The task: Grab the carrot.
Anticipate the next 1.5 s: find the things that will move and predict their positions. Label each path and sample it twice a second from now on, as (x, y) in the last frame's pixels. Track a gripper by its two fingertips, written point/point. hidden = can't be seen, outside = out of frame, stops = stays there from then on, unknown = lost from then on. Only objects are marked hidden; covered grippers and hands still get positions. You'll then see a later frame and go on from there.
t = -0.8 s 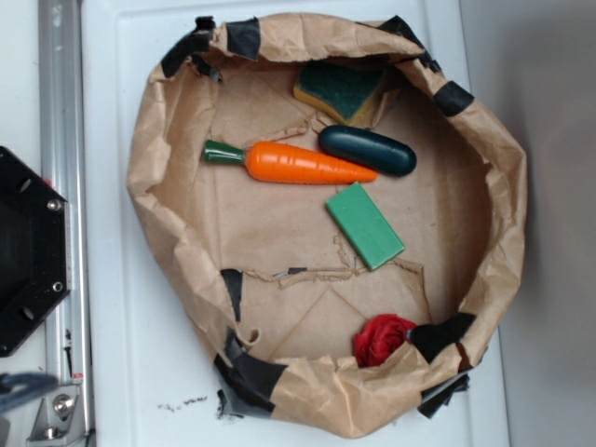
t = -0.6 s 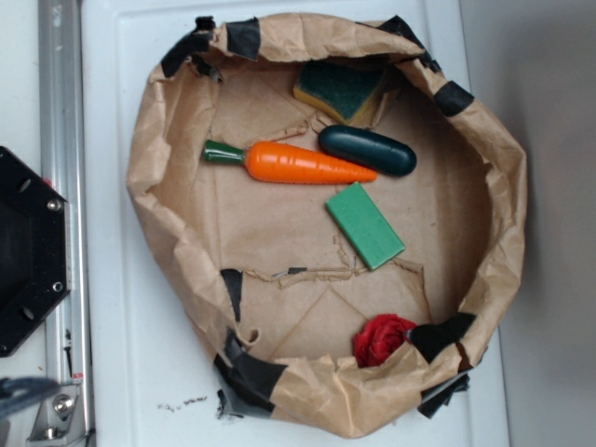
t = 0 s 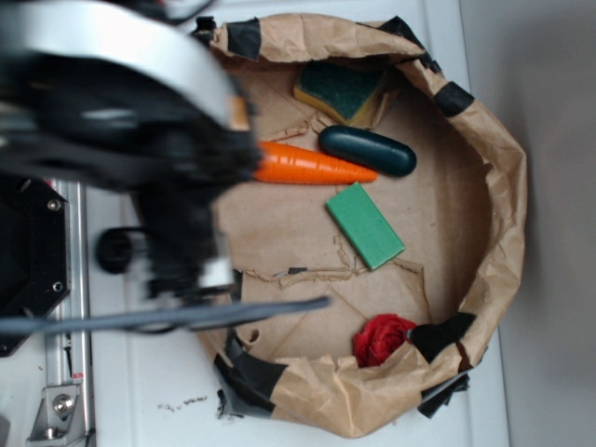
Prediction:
orange toy carrot: (288, 164) (287, 166) (282, 176) (277, 186)
green rectangular block: (365, 225) (365, 227) (365, 233) (364, 239)
black robot gripper: (214, 212)/(225, 117) (347, 221)/(346, 123) (333, 217)/(332, 143) (319, 213)/(319, 164)

